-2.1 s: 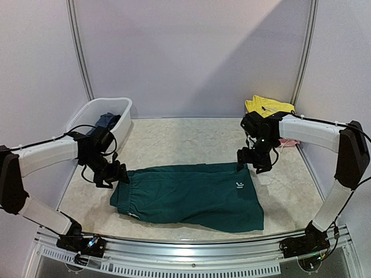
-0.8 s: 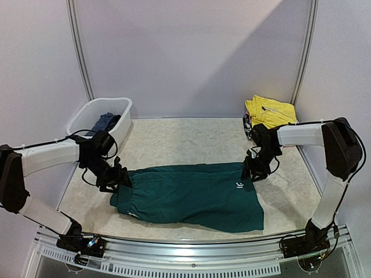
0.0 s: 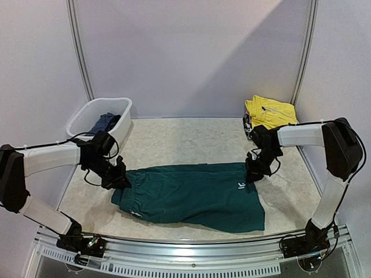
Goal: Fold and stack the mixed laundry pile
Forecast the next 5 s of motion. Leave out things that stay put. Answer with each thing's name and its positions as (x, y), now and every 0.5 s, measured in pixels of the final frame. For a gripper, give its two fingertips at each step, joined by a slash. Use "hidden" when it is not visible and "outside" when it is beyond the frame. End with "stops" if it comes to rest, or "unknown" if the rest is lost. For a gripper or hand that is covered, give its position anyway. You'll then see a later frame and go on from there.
dark green drawstring shorts: (192, 196) (194, 185) (191, 185) (190, 185) (189, 186) (187, 188) (185, 190) (182, 191) (183, 190) (187, 188) (194, 183)
robot's left gripper: (130, 186)/(130, 186) (124, 166)/(124, 166) (131, 164)/(131, 164) (123, 170)/(136, 164) (124, 166)/(135, 164) (136, 190)/(145, 189) (129, 197)/(144, 196) (102, 181)/(123, 176) (105, 200)/(123, 190) (117, 198)/(127, 188) (129, 188)/(130, 187)
robot's right gripper: (248, 182)/(248, 182) (258, 163)/(258, 163) (248, 156)/(248, 156) (243, 155)/(249, 156) (242, 148)/(250, 150) (222, 194)/(229, 194) (234, 202)/(240, 203) (231, 189)/(239, 189) (234, 190)/(242, 190) (237, 191)/(245, 191) (232, 190)/(241, 190)

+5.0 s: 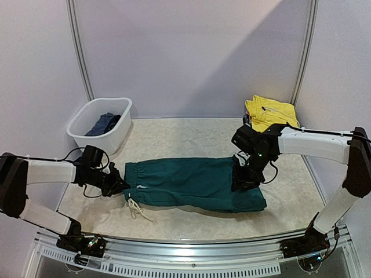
dark green drawstring shorts: (194, 183) (189, 183) (186, 184) (187, 189) (201, 192) (199, 185) (191, 177) (185, 172) (187, 174) (192, 177) (195, 178)
robot's left gripper: (129, 188)/(130, 187) (123, 170)/(123, 169) (122, 161)/(123, 161) (146, 146)/(146, 146) (160, 152)/(161, 153) (157, 138)/(158, 139) (154, 127)/(155, 128) (155, 130)/(156, 130) (173, 146)/(174, 146) (193, 150)/(193, 151) (206, 163)/(230, 169)
robot's right gripper: (232, 190)/(241, 190) (196, 184)/(204, 185) (172, 197)/(179, 197) (160, 204)/(166, 204) (191, 188)/(199, 189) (220, 182)/(228, 183) (172, 168)/(177, 169) (165, 155)/(168, 158) (168, 153)/(172, 157) (209, 137)/(214, 141) (227, 150)/(236, 156)

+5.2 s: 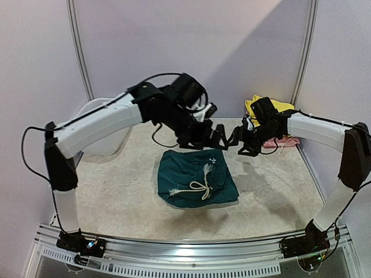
dark green drawstring shorts: (196, 178) (196, 178) (196, 178) (196, 178) (198, 173) (201, 169) (203, 167) (203, 167) (202, 167) (201, 167) (198, 168)
robot's left gripper: (202, 148)/(226, 147) (150, 170)/(170, 171) (152, 170)/(168, 170) (152, 170)/(167, 171) (148, 170)/(163, 170) (150, 168)/(165, 169) (176, 177)/(191, 183) (177, 182)/(189, 186) (168, 187)/(179, 189) (168, 182)/(177, 184) (168, 183)/(168, 183)
robot's right gripper: (226, 145)/(238, 153) (212, 162)/(230, 171) (214, 172)/(229, 177) (217, 176)/(224, 178) (216, 154)/(217, 154) (224, 153)/(224, 153) (221, 152)/(222, 152) (221, 157)/(221, 157) stops

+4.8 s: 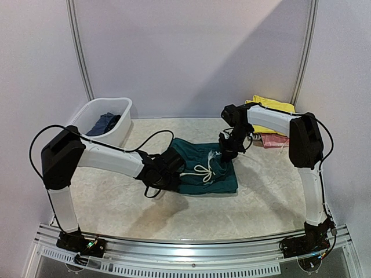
dark green drawstring shorts: (199, 167) (196, 169) (195, 170) (195, 170) (195, 169) (195, 169) (196, 169) (199, 173) (203, 178) (201, 185) (201, 186)
robot's left gripper: (170, 183)/(170, 183) (162, 183)/(162, 183) (162, 184)/(162, 184) (161, 185)/(161, 185) (161, 185)/(161, 185) (161, 185)/(161, 185) (161, 185)/(161, 185) (162, 185)/(162, 185) (155, 175)/(163, 176) (182, 159)/(192, 161) (220, 184)/(227, 186)
robot's right gripper: (223, 162)/(223, 162) (224, 154)/(225, 154) (221, 163)/(228, 163) (214, 142)/(223, 145) (205, 155)/(214, 159) (203, 162)/(204, 162) (210, 151)/(210, 152) (221, 165)/(222, 165) (228, 176)/(228, 176) (222, 185)/(227, 185) (225, 155)/(232, 157)

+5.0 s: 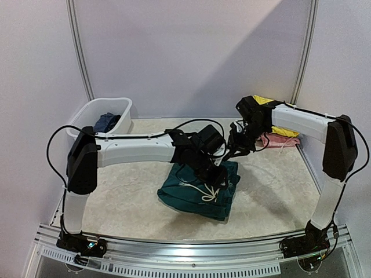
dark green drawstring shorts: (201, 186) (201, 187) (203, 189) (199, 194) (190, 197) (188, 197) (189, 197) (192, 195) (195, 193) (198, 191) (198, 191)
robot's left gripper: (221, 185)/(227, 187) (220, 200)/(225, 202) (204, 209)/(207, 212) (174, 209)/(177, 212) (141, 198)/(150, 207) (147, 211)/(158, 217) (163, 225)/(173, 227) (165, 216)/(173, 218) (163, 193)/(170, 195) (151, 170)/(165, 175) (156, 148)/(177, 165)
robot's right gripper: (225, 155)/(230, 157) (222, 171)/(224, 172) (227, 187)/(228, 188) (219, 210)/(222, 211) (215, 198)/(222, 199) (212, 158)/(228, 161) (213, 173)/(225, 175) (221, 184)/(227, 186) (225, 201)/(231, 204) (229, 196)/(242, 202) (238, 175)/(257, 183)

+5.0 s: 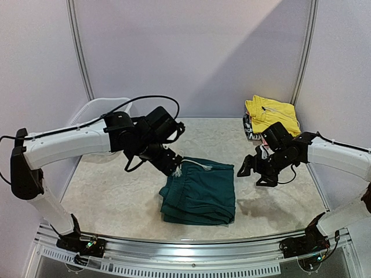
dark green drawstring shorts: (198, 191) (198, 191) (198, 191) (198, 191) (195, 191) (194, 191) (194, 191) (193, 191) (198, 184) (214, 163) (230, 142)
robot's left gripper: (156, 148)/(177, 165) (219, 188)/(226, 212) (226, 206)/(230, 228) (226, 212)/(228, 222) (221, 212)/(221, 212) (218, 200)/(218, 200) (218, 199)/(218, 200) (216, 197)/(219, 202) (197, 178)/(217, 200) (153, 169)/(177, 188) (133, 160)/(159, 173)
robot's right gripper: (238, 175)/(257, 183) (247, 174)/(265, 184) (252, 178)/(271, 189) (254, 182)/(273, 193) (248, 180)/(266, 192) (228, 174)/(242, 190) (212, 176)/(223, 190) (207, 172)/(209, 175) (207, 163)/(208, 163) (223, 145)/(223, 145) (237, 121)/(238, 121)

